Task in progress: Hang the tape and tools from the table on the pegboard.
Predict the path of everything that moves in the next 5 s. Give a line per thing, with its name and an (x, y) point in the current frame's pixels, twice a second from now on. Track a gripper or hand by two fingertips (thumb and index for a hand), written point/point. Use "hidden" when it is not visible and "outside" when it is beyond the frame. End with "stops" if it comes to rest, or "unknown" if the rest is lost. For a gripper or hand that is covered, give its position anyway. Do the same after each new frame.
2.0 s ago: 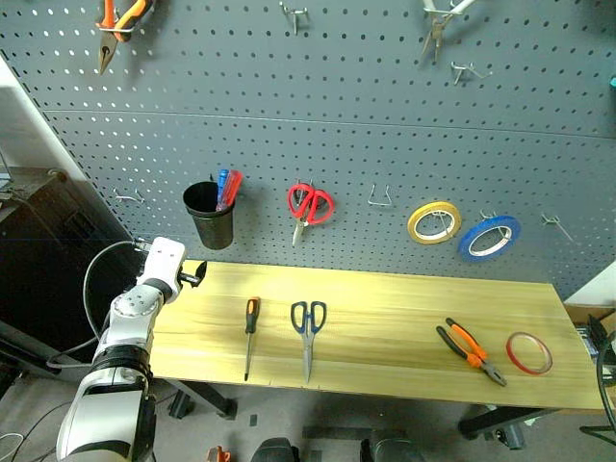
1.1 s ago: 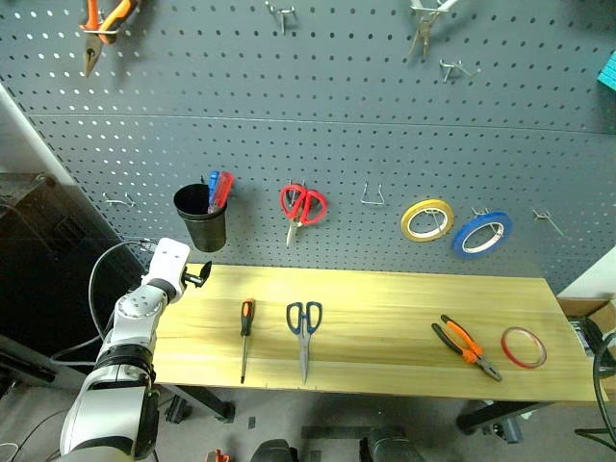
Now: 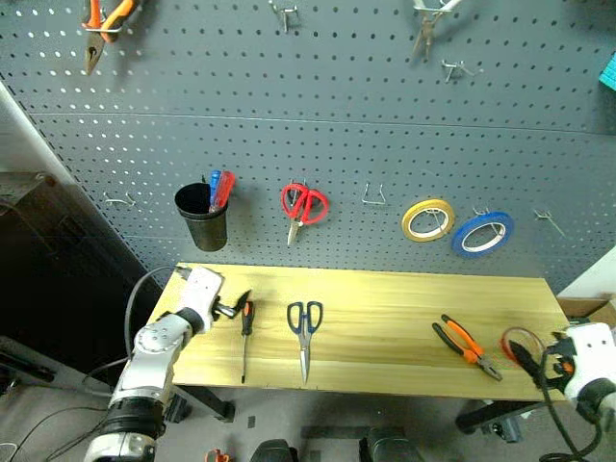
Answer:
red tape roll: (524, 347) (519, 331) (524, 325) (529, 315) (548, 261) (581, 212) (579, 207) (577, 206) (576, 207) (576, 207) (573, 211)
orange and black pliers: (467, 348) (465, 335) (469, 329) (470, 328) (471, 327) (475, 328) (476, 329) (476, 329) (478, 329) (479, 329) (468, 308)
blue-handled scissors: (305, 334) (300, 325) (301, 319) (301, 317) (302, 316) stops
orange and black screwdriver: (246, 335) (241, 327) (240, 321) (240, 320) hidden hidden hidden hidden hidden hidden (246, 317)
left gripper: (218, 280)/(251, 290) (318, 268)/(334, 305) (353, 273)/(362, 318) (364, 275)/(372, 323) (388, 261)/(400, 312) (406, 248)/(423, 301) (414, 237)/(434, 288) (400, 233)/(421, 281) (385, 244)/(402, 291) (370, 254)/(384, 301) (354, 263)/(367, 307)
right gripper: (508, 340)/(552, 333) (492, 324)/(529, 316) (490, 321)/(522, 315) (504, 316)/(522, 311) (515, 266)/(529, 264) (543, 218)/(554, 218) (537, 225)/(563, 226) (507, 261)/(551, 260) (491, 287)/(528, 282) (474, 313)/(505, 304) (453, 310)/(477, 302)
human hand: outside outside (23, 397)/(16, 429) (18, 379)/(42, 410) outside outside outside outside outside outside outside

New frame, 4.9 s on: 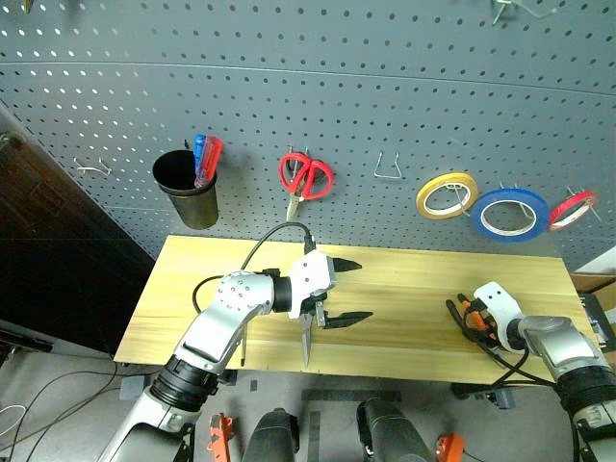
red tape roll: (573, 211) (575, 212) (578, 214) (572, 209) (568, 209) (572, 211) (567, 212) (566, 212) (571, 215) (574, 218) (581, 221)
orange and black pliers: (478, 329) (427, 223) (384, 125) (397, 92) (392, 144) (395, 149) (393, 152) (393, 153) (398, 155) (401, 155) (408, 156)
blue-handled scissors: (306, 316) (308, 314) (309, 313) (307, 312) (307, 313) (308, 314) (307, 315) (308, 315) (303, 308) (286, 293) (270, 277)
left gripper: (363, 267)/(373, 313) (318, 247)/(339, 286) (284, 228)/(313, 262) (290, 219)/(321, 253) (298, 218)/(328, 253) (291, 260)/(319, 287) (286, 320)/(316, 335) (292, 328)/(320, 334) (296, 319)/(307, 322) (280, 303)/(287, 306) (260, 286)/(267, 290)
right gripper: (464, 330)/(489, 320) (411, 230)/(432, 228) (366, 136)/(385, 142) (376, 107)/(402, 111) (376, 153)/(397, 159) (363, 228)/(395, 211) (365, 302)/(392, 274) (368, 320)/(393, 288) (367, 324)/(390, 292) (366, 313)/(390, 280) (363, 296)/(390, 261)

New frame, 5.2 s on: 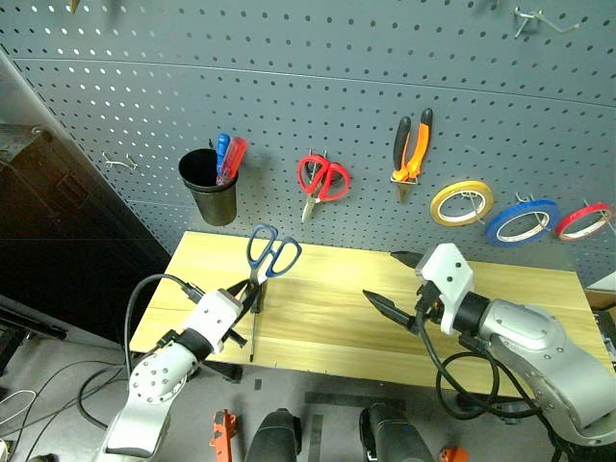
red tape roll: (584, 222) (587, 224) (582, 221) (584, 222) (572, 214) (572, 216) (572, 216) (579, 219) (594, 230) stops
orange and black pliers: (410, 156) (413, 157) (410, 155) (411, 156) (398, 154) (399, 154) (399, 155) (405, 156) (423, 158) (420, 159) (420, 162)
blue-handled scissors: (263, 270) (295, 225) (315, 214) (317, 207) (307, 195) (311, 196) (312, 196) (316, 194) (331, 194) stops
orange and black screwdriver: (256, 314) (258, 313) (256, 314) (257, 314) (249, 316) (251, 315) (248, 311) (230, 274) (229, 172) (206, 108) (218, 146)
left gripper: (252, 279)/(259, 283) (282, 237)/(289, 242) (301, 227)/(309, 234) (304, 221)/(312, 228) (275, 262)/(305, 281) (245, 293)/(274, 300) (234, 299)/(257, 302) (229, 266)/(237, 269) (225, 165)/(236, 167) (198, 93)/(218, 99) (201, 102)/(251, 117)
right gripper: (362, 290)/(390, 253) (355, 281)/(383, 241) (354, 275)/(384, 236) (350, 268)/(381, 227) (346, 282)/(376, 245) (339, 299)/(365, 261) (332, 308)/(354, 266) (335, 293)/(357, 248) (334, 270)/(355, 220) (339, 263)/(361, 214) (351, 271)/(373, 223)

